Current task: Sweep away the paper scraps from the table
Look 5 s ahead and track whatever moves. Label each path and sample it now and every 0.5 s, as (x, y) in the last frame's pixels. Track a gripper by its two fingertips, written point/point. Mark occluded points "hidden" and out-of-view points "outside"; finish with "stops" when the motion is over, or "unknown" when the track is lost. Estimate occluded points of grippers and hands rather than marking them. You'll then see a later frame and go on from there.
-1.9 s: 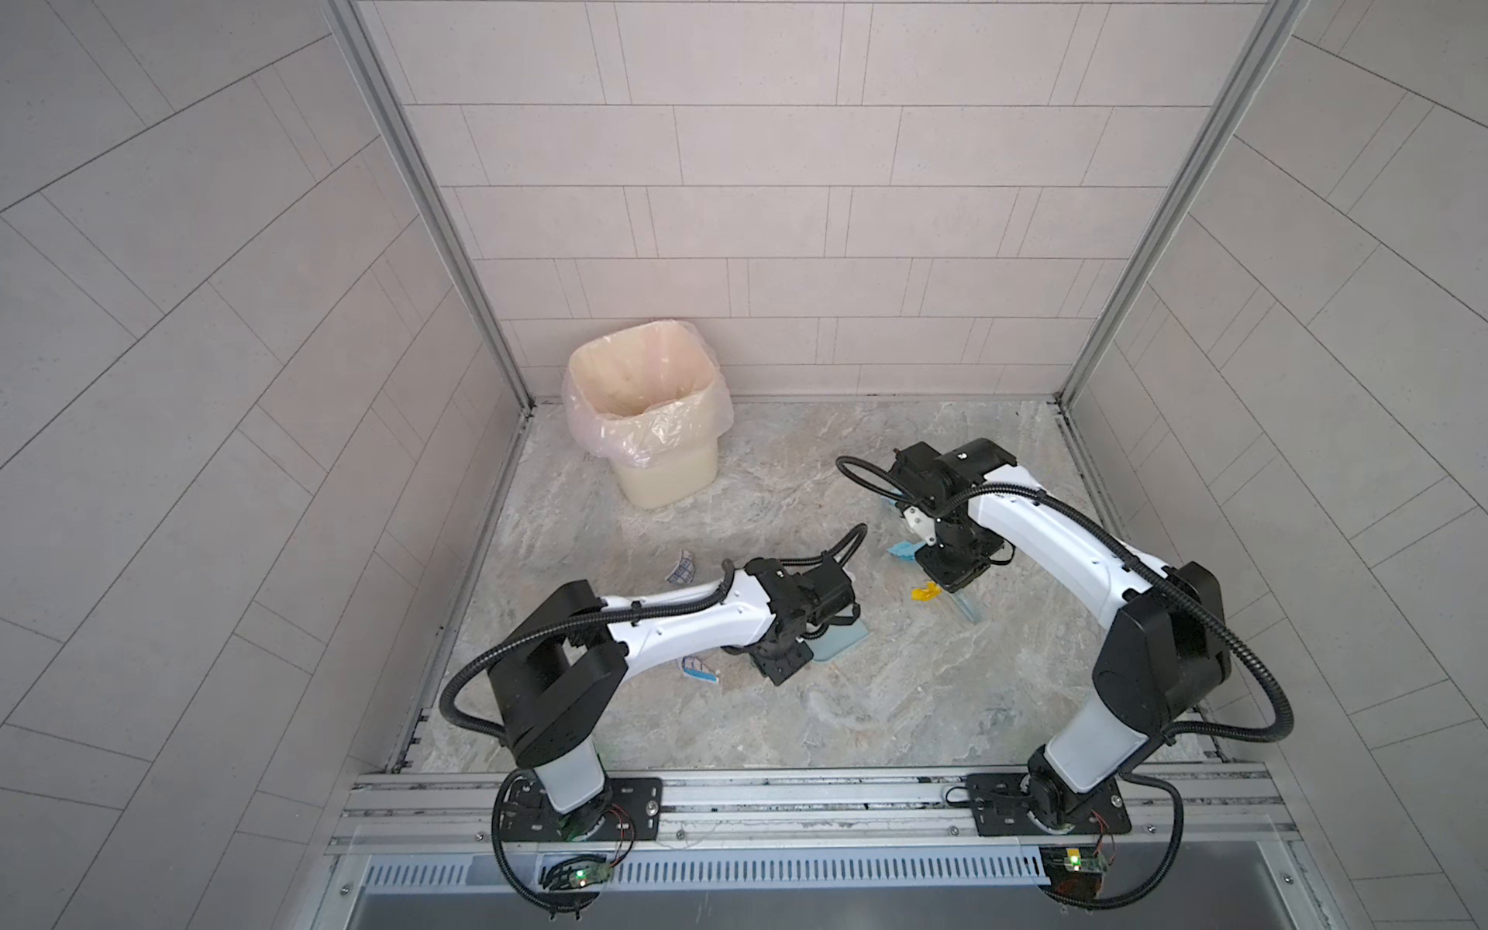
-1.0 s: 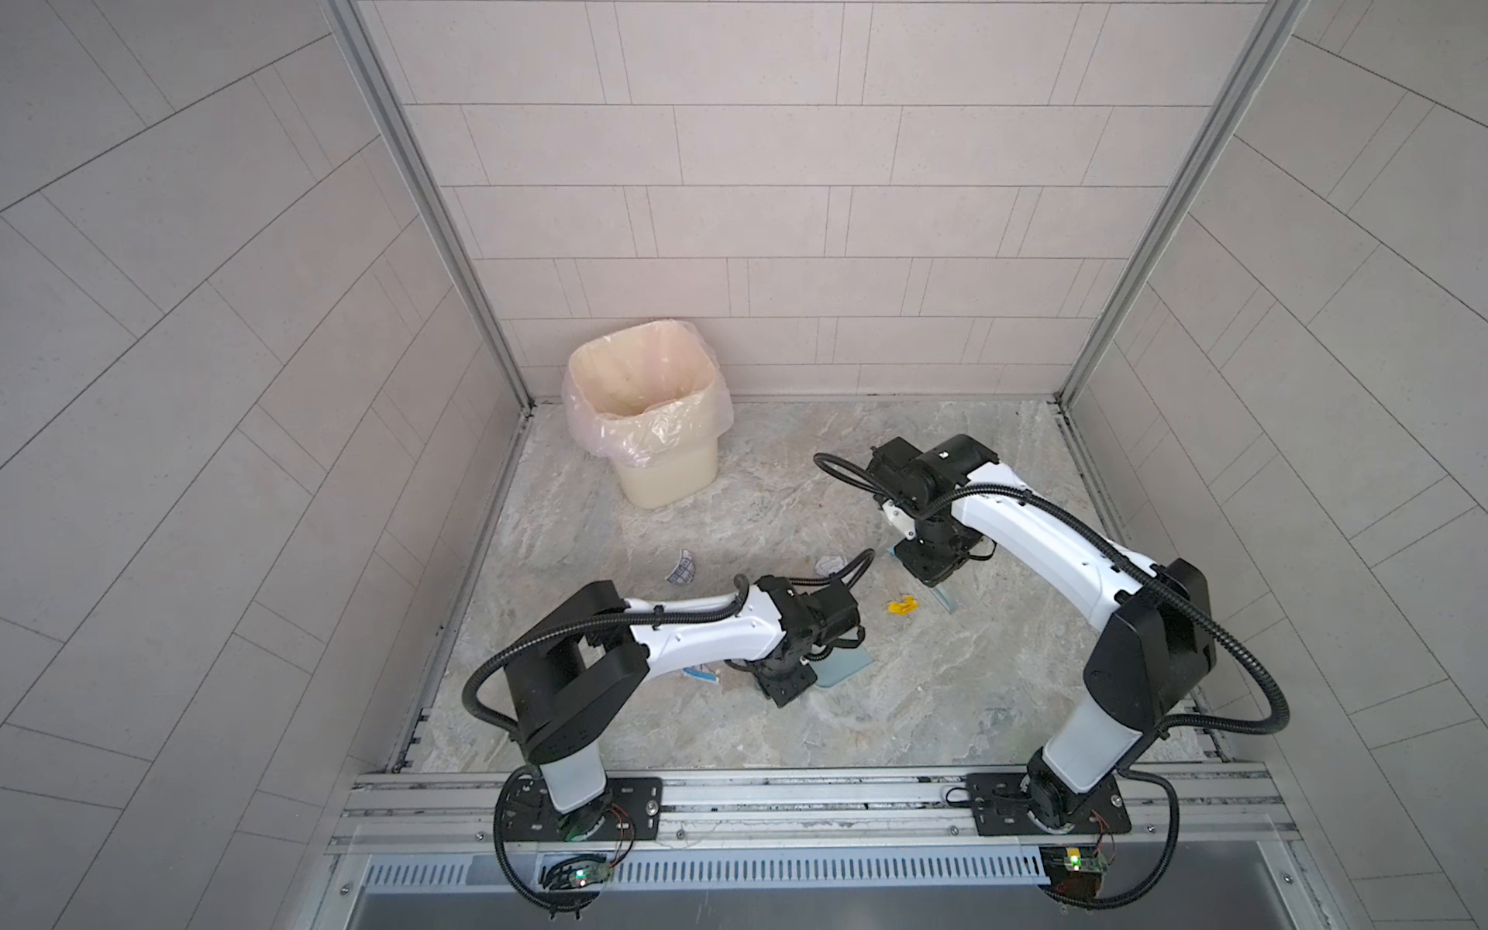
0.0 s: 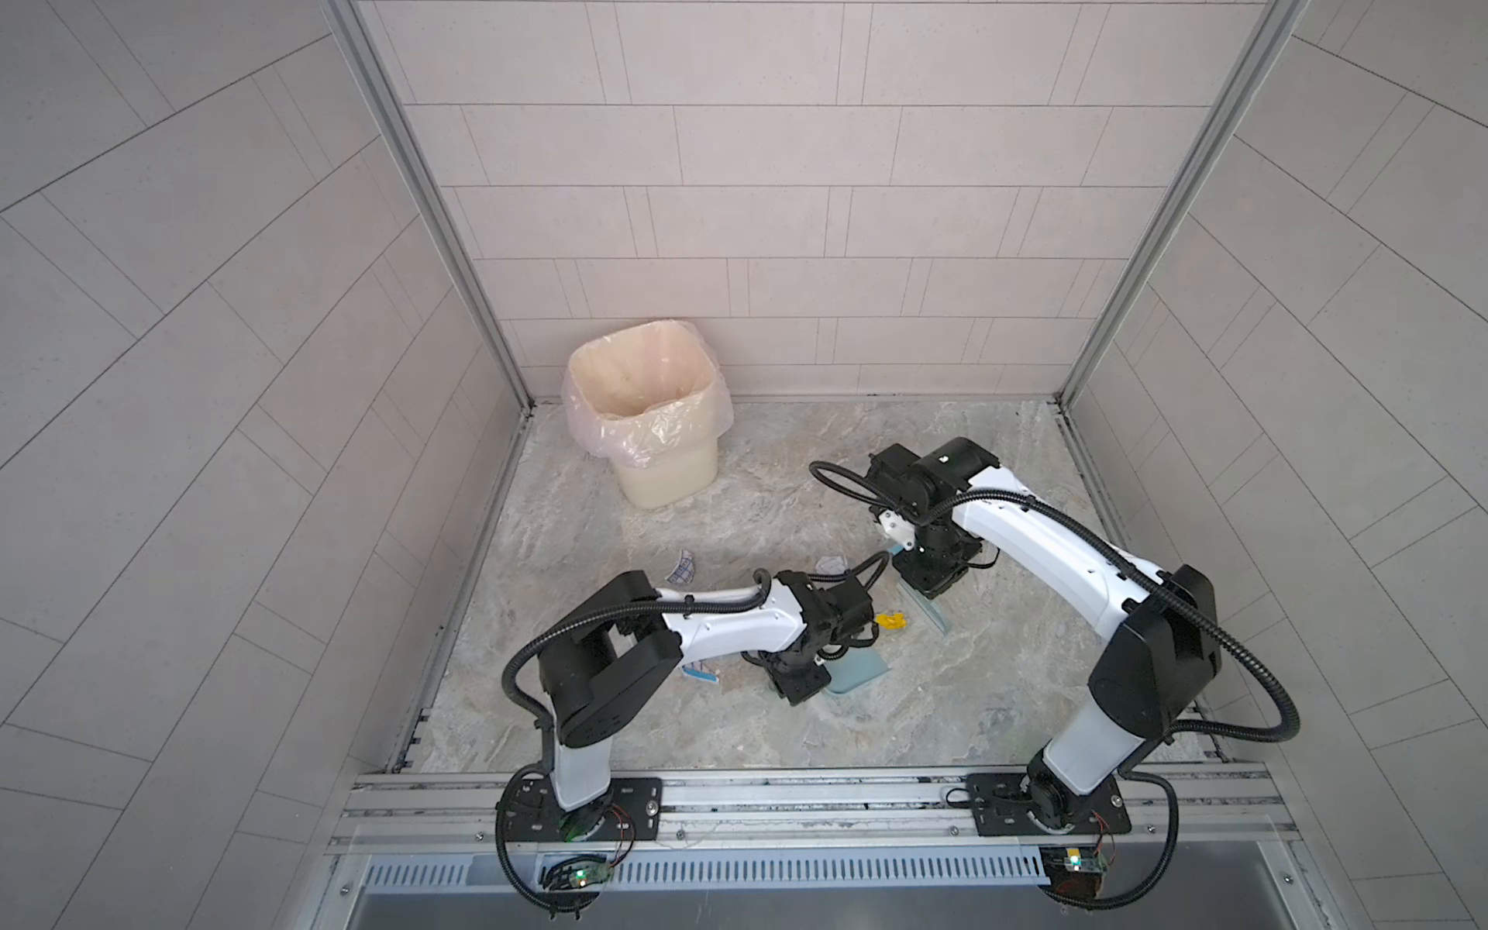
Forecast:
pale teal dustpan: (842, 663) (843, 664) (844, 665) (844, 665) (844, 665) (842, 661) (822, 606) (750, 518) (662, 452) (611, 394) (609, 366)
pale teal hand brush: (923, 602) (908, 623) (896, 636) (899, 622) (886, 630) (911, 618) (933, 628) stops
yellow paper scrap: (890, 621) hidden hidden hidden (837, 663) hidden hidden (788, 542) hidden (611, 423) hidden
left gripper: (802, 665)/(809, 677) (803, 665)/(810, 677) (804, 665)/(811, 677) (804, 665)/(811, 677) (804, 665)/(811, 677) (803, 663)/(810, 675) (780, 619)/(788, 630) (716, 542)/(726, 551) (636, 481)/(648, 487) (592, 424)/(605, 429) (586, 396)/(598, 402)
right gripper: (921, 577)/(932, 586) (912, 596)/(922, 605) (904, 609)/(913, 618) (903, 594)/(912, 603) (893, 600)/(903, 610) (924, 595)/(931, 606) (952, 606)/(957, 618) stops

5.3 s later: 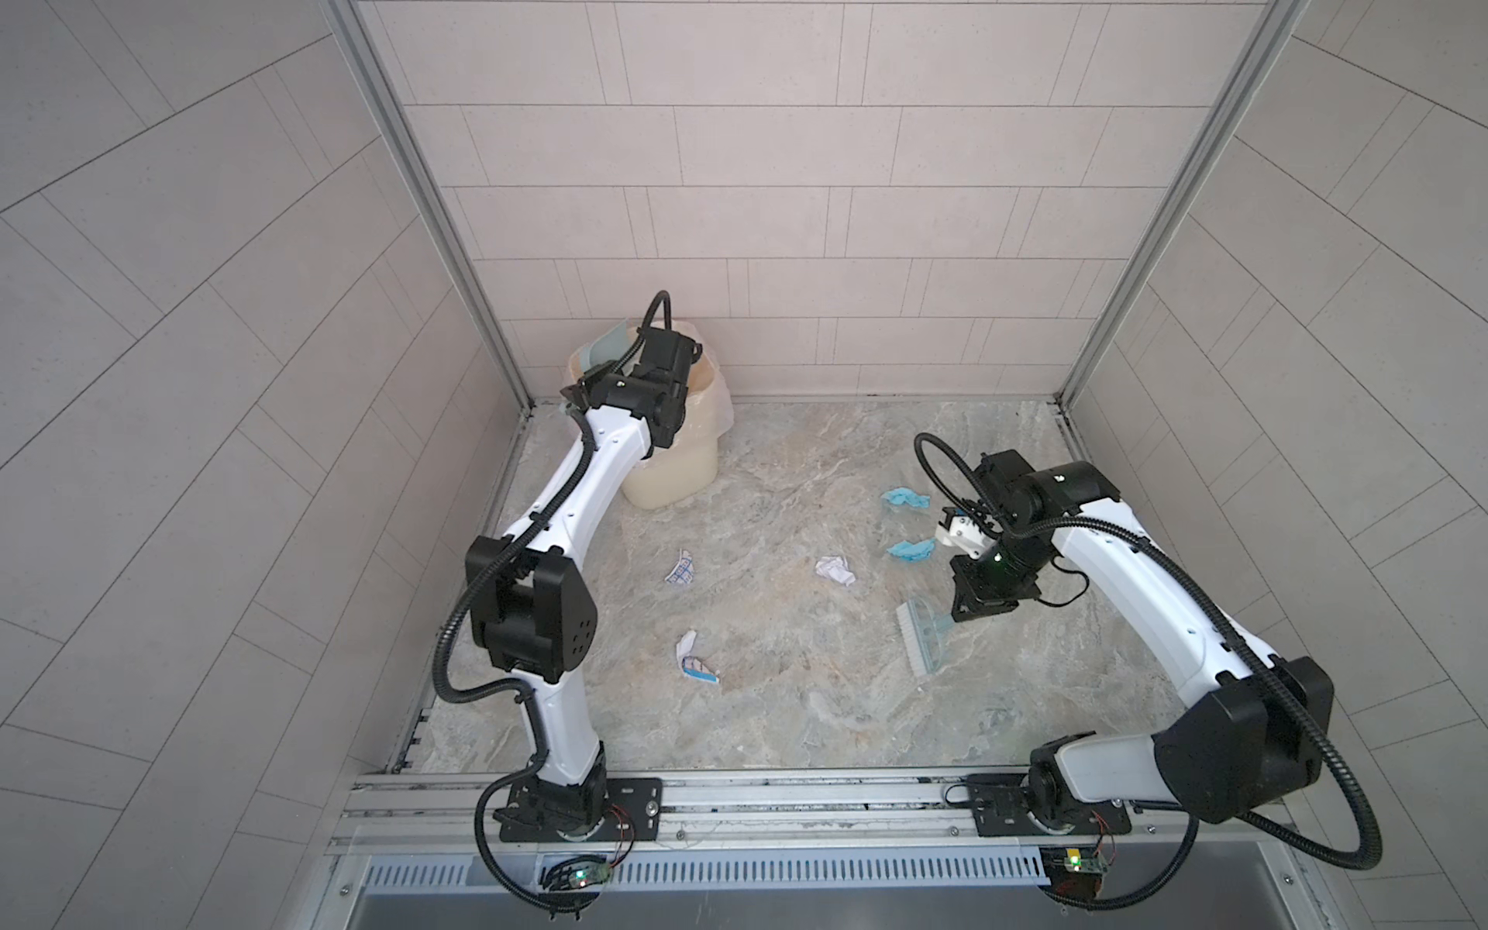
pale teal dustpan: (607, 363) (602, 351) (602, 353) (615, 324) (707, 386) (758, 565) (769, 592) (779, 619) (796, 645) (820, 661) (828, 662)
pale teal hand brush: (930, 632) (928, 632) (925, 628) (935, 598) (951, 530) (918, 521) (912, 545) (905, 569) (909, 577) (915, 589) (930, 599)
blue paper scrap: (911, 551) (911, 551) (911, 551) (911, 551) (911, 551) (911, 551) (906, 576) (900, 601) (897, 614) (895, 615) (884, 618)
left gripper: (579, 391)/(588, 400) (572, 379)/(581, 388) (570, 379)/(579, 388) (586, 364)/(595, 374) (695, 430)/(707, 437) (730, 588)/(739, 598) (739, 613)/(748, 623) (747, 639)/(757, 648) (760, 658)/(769, 668) (781, 669)/(788, 681) (789, 667)/(796, 678)
right gripper: (951, 609)/(956, 621) (951, 609)/(956, 621) (949, 604)/(953, 616) (956, 581)/(961, 592) (958, 525)/(967, 537) (923, 528)/(935, 537) (917, 551)/(929, 560) (911, 574)/(923, 584) (915, 576)/(927, 585) (914, 581)/(926, 591) (927, 580)/(939, 590)

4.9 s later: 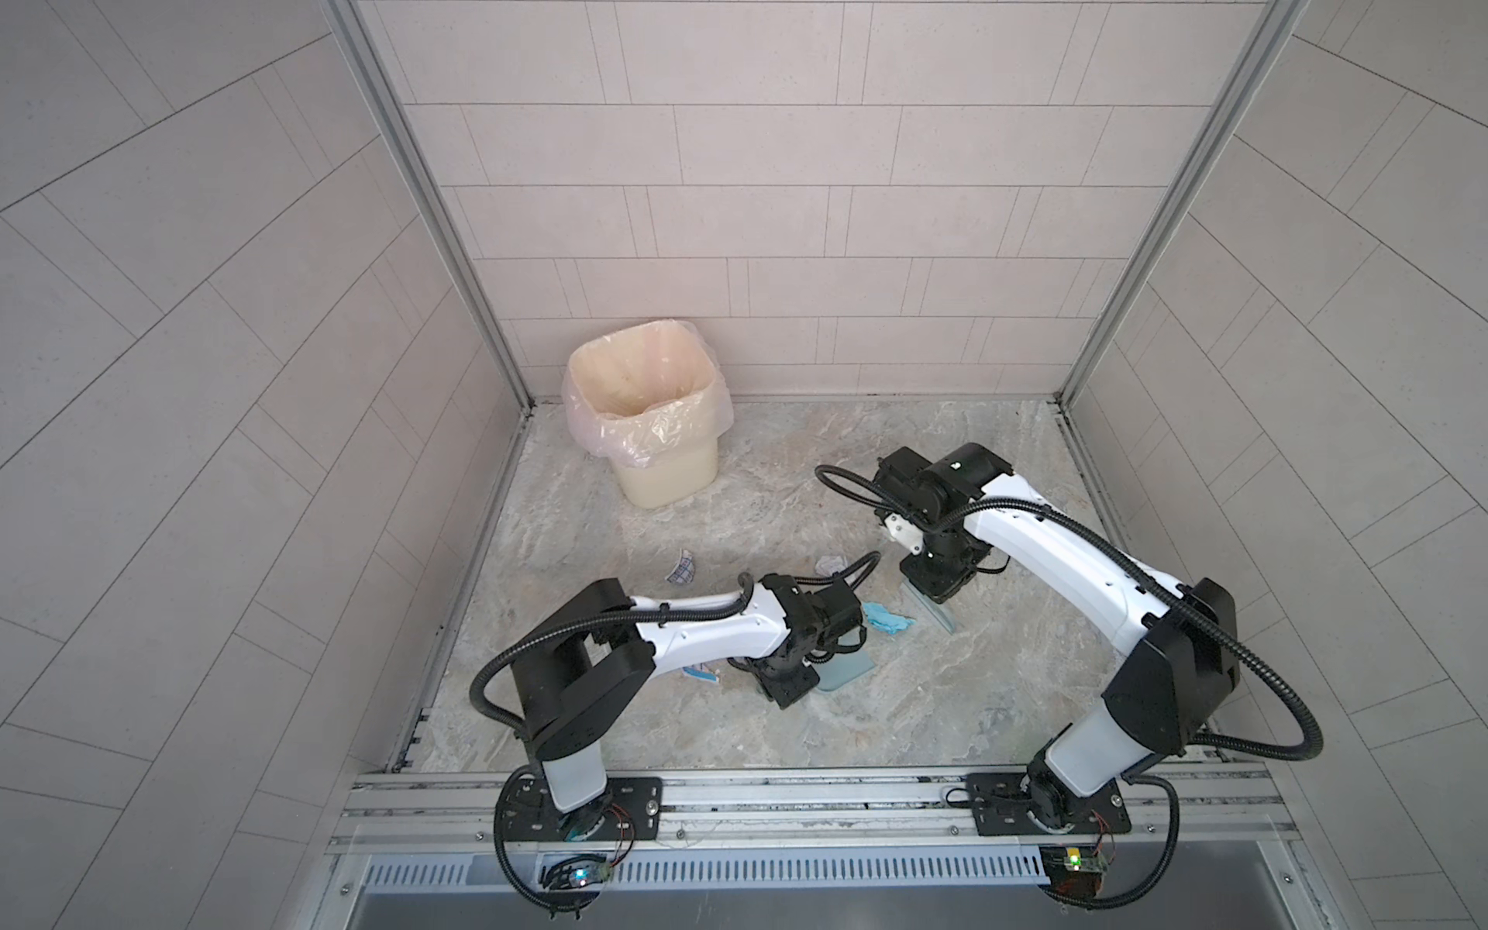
pale teal dustpan: (828, 663) (833, 659) (838, 656) (839, 656) (839, 656) (839, 658) (836, 655) (827, 620) (745, 508) (695, 458) (644, 408)
pale teal hand brush: (930, 600) (927, 596) (917, 599) (899, 615) (904, 616) (890, 631) (902, 626) (934, 616) (925, 614) stops
blue paper scrap: (884, 618) (885, 618) (880, 625) (861, 645) (856, 648) (850, 654) (843, 653) (833, 615) (748, 501) (700, 449) (651, 396)
left gripper: (788, 667)/(795, 679) (792, 662)/(799, 674) (796, 658)/(803, 670) (797, 658)/(804, 670) (797, 659)/(804, 670) (797, 660)/(804, 672) (794, 659)/(801, 670) (781, 637)/(790, 649) (711, 538)/(722, 548) (666, 489)/(678, 496) (621, 439)/(634, 445)
right gripper: (928, 581)/(939, 591) (924, 575)/(935, 584) (915, 575)/(926, 584) (905, 589)/(914, 599) (914, 594)/(921, 605) (896, 605)/(905, 614) (912, 603)/(920, 613) (951, 597)/(955, 609) stops

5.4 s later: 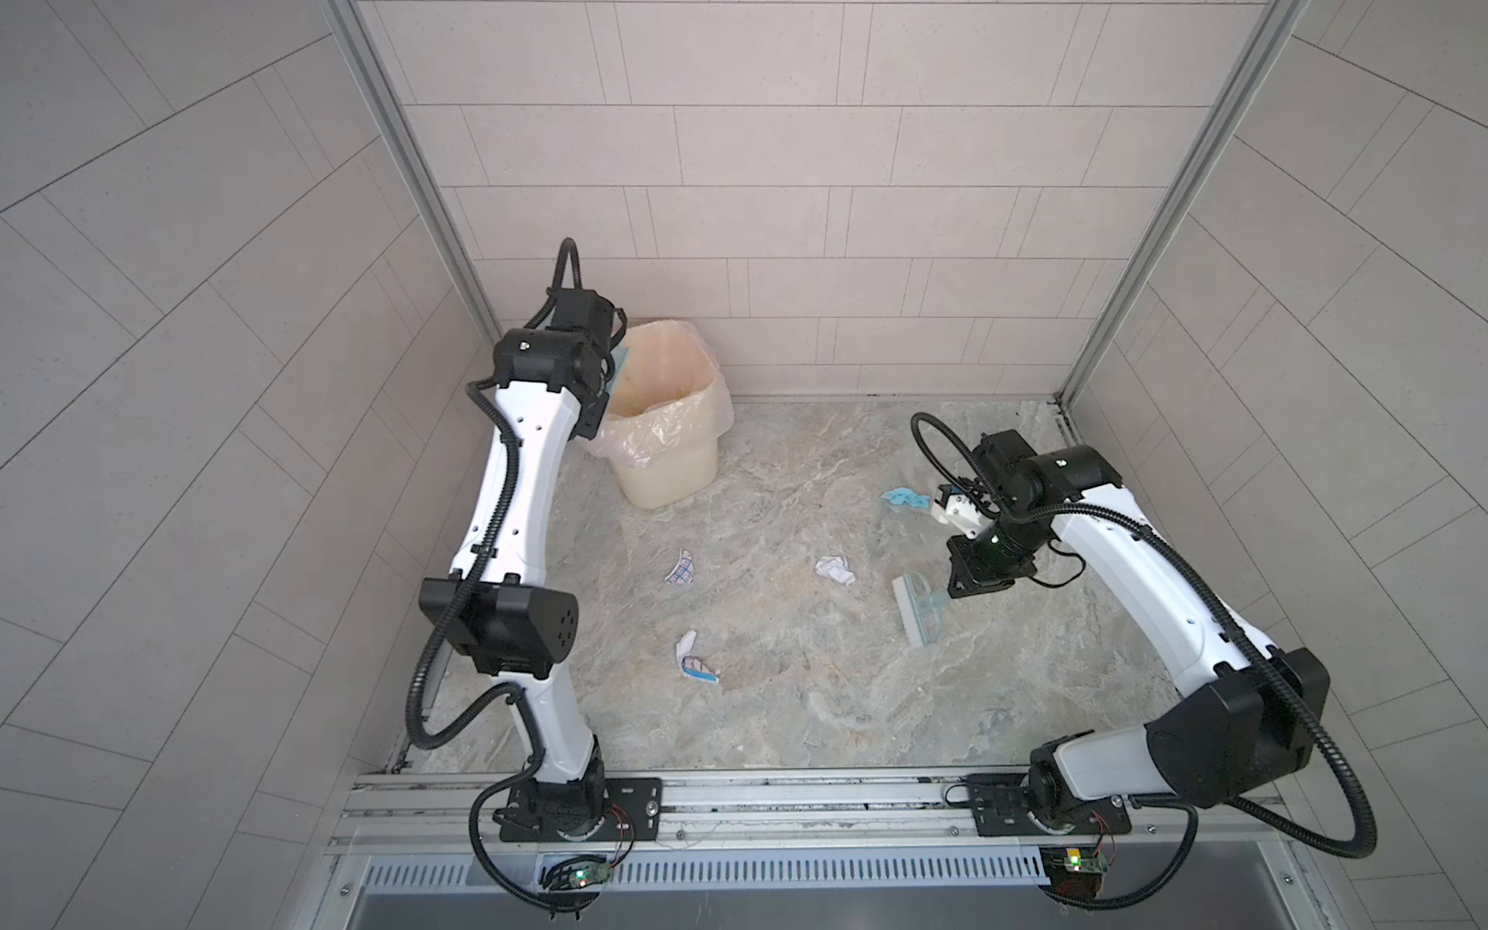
pale teal dustpan: (607, 372) (610, 359) (607, 351) (607, 352) (607, 344) (628, 357) (703, 469) (767, 593) (788, 611) (795, 625) (803, 624)
pale teal hand brush: (923, 607) (924, 606) (924, 608) (921, 609) (920, 608) (913, 588) (891, 537) (867, 528) (870, 532) (870, 542) (863, 550)
left gripper: (588, 402)/(602, 407) (585, 392)/(597, 399) (578, 382)/(587, 391) (577, 379)/(586, 388) (577, 375)/(586, 384) (601, 398)/(611, 407) (685, 512)/(696, 519) (737, 618)/(746, 628) (753, 632)/(763, 642) (760, 644)/(770, 653) (768, 642)/(778, 651)
right gripper: (949, 586)/(953, 598) (949, 585)/(953, 596) (948, 587)/(952, 598) (946, 588)/(951, 600) (945, 587)/(950, 598) (936, 570)/(942, 581) (908, 525)/(915, 537) (877, 514)/(886, 523) (874, 518)/(884, 528) (870, 525)/(879, 535) (861, 530)/(871, 539)

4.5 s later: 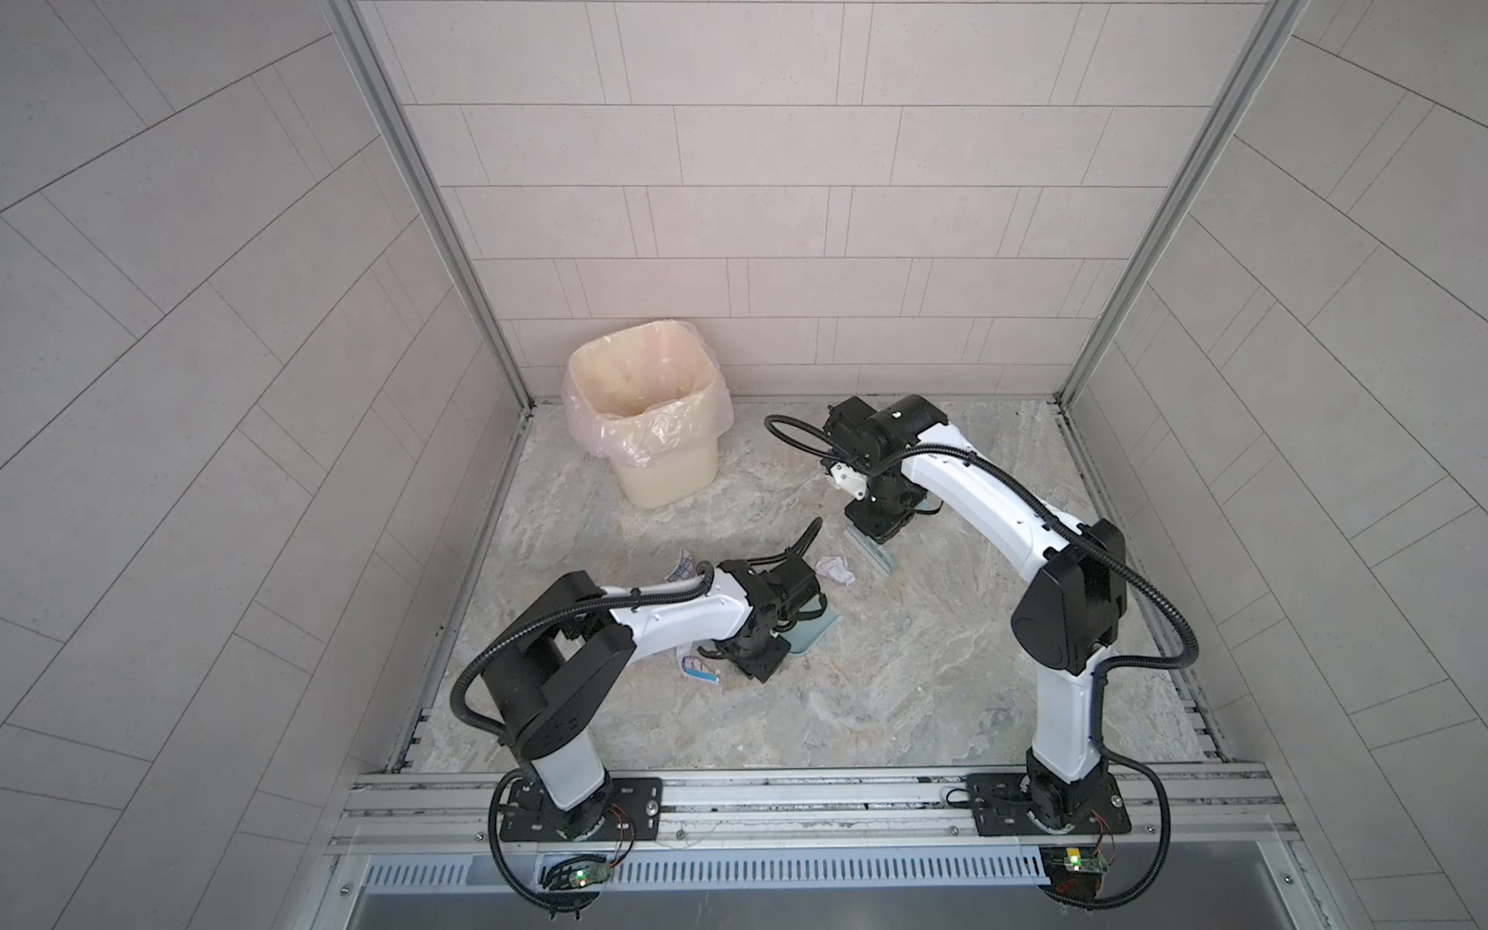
pale teal dustpan: (795, 625) (803, 624) (809, 623) (809, 623) (809, 623) (809, 623) (804, 612) (752, 527) (659, 453) (606, 399) (611, 362)
pale teal hand brush: (870, 542) (863, 550) (853, 561) (847, 579) (851, 581) (851, 591) (880, 584) (890, 589) (890, 592) stops
white crumpled paper scrap: (835, 570) (834, 573) (831, 582) (823, 603) (819, 614) (813, 628) (807, 618) (754, 536) (662, 470) (608, 413) hidden
left gripper: (760, 644)/(770, 653) (768, 642)/(778, 651) (774, 639)/(784, 649) (774, 639)/(784, 649) (774, 639)/(784, 649) (774, 639)/(784, 649) (768, 632)/(777, 641) (718, 555)/(730, 565) (630, 489)/(644, 496) (585, 434)/(599, 439) (590, 397)/(604, 402)
right gripper: (870, 525)/(879, 535) (861, 530)/(871, 539) (854, 539)/(863, 548) (850, 553)/(859, 562) (856, 555)/(865, 565) (858, 566)/(867, 576) (890, 558)/(898, 569) (905, 564)/(912, 575) (909, 567)/(916, 578) stops

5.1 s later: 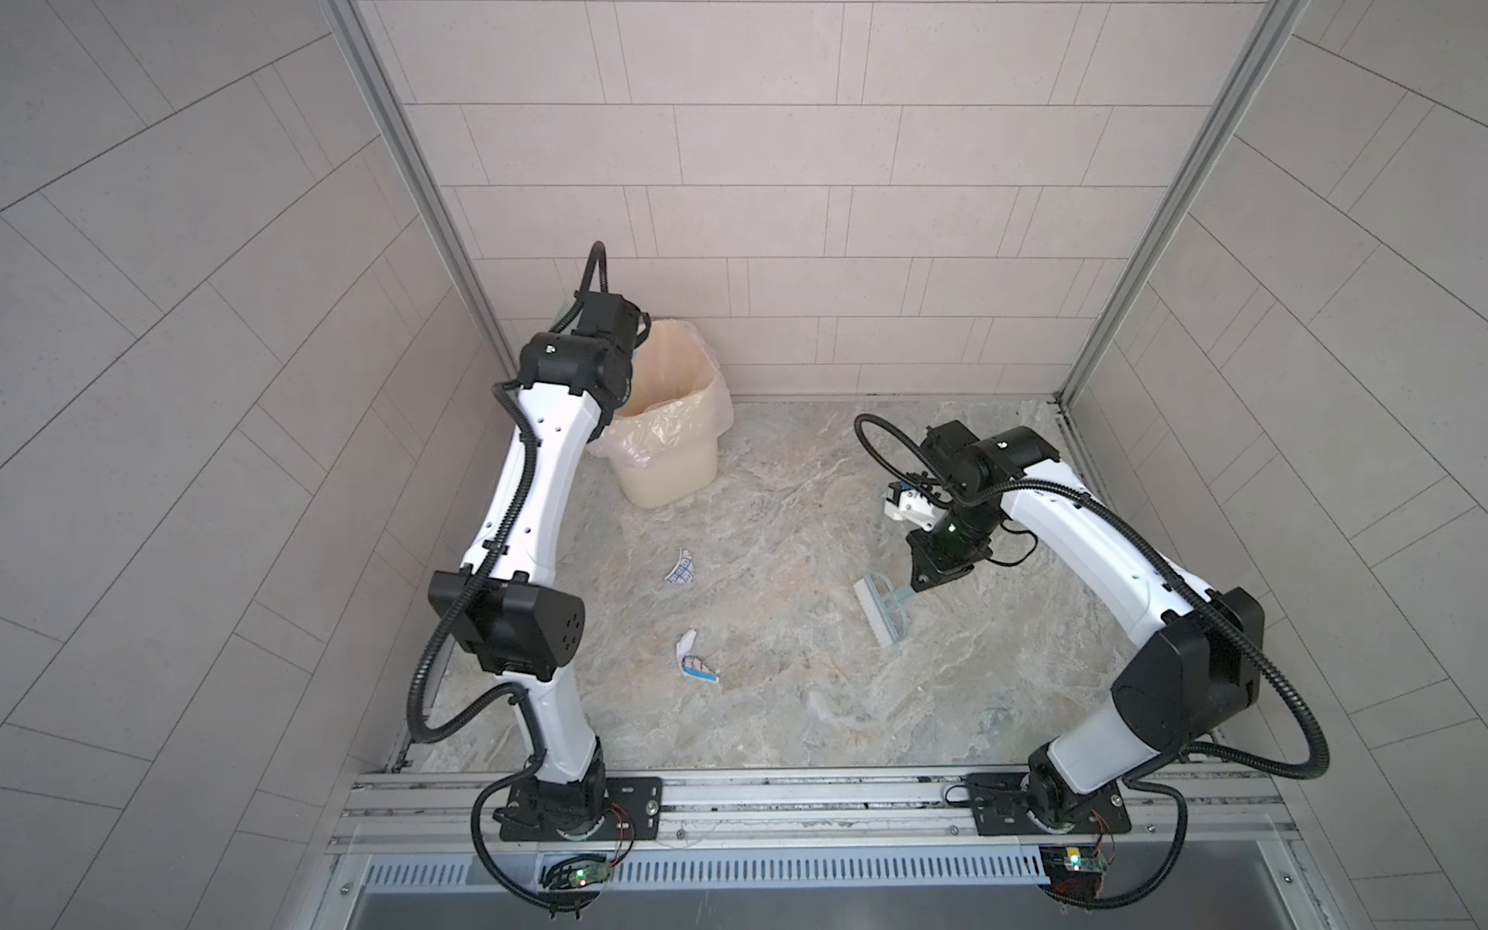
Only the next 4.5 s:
pale teal dustpan: (614, 356) (602, 349) (591, 342) (593, 349) (597, 353) (605, 349) (647, 352) (737, 485) (753, 553) (753, 577)
pale teal hand brush: (888, 604) (888, 604) (888, 604) (888, 604) (889, 604) (896, 590) (923, 518) (946, 472) (922, 481) (893, 495)
left gripper: (593, 391)/(607, 395) (577, 381)/(588, 388) (560, 372)/(570, 381) (558, 377)/(567, 386) (563, 379)/(572, 389) (573, 379)/(582, 388) (618, 395)/(628, 404) (714, 520)/(725, 528) (725, 578)/(735, 588) (725, 600)/(735, 609)
right gripper: (909, 579)/(916, 591) (909, 579)/(916, 591) (909, 579)/(916, 591) (911, 579)/(918, 591) (913, 580)/(920, 592) (918, 568)/(925, 580) (936, 507)/(944, 518) (939, 471)/(951, 480) (915, 477)/(927, 486) (888, 493)/(900, 502)

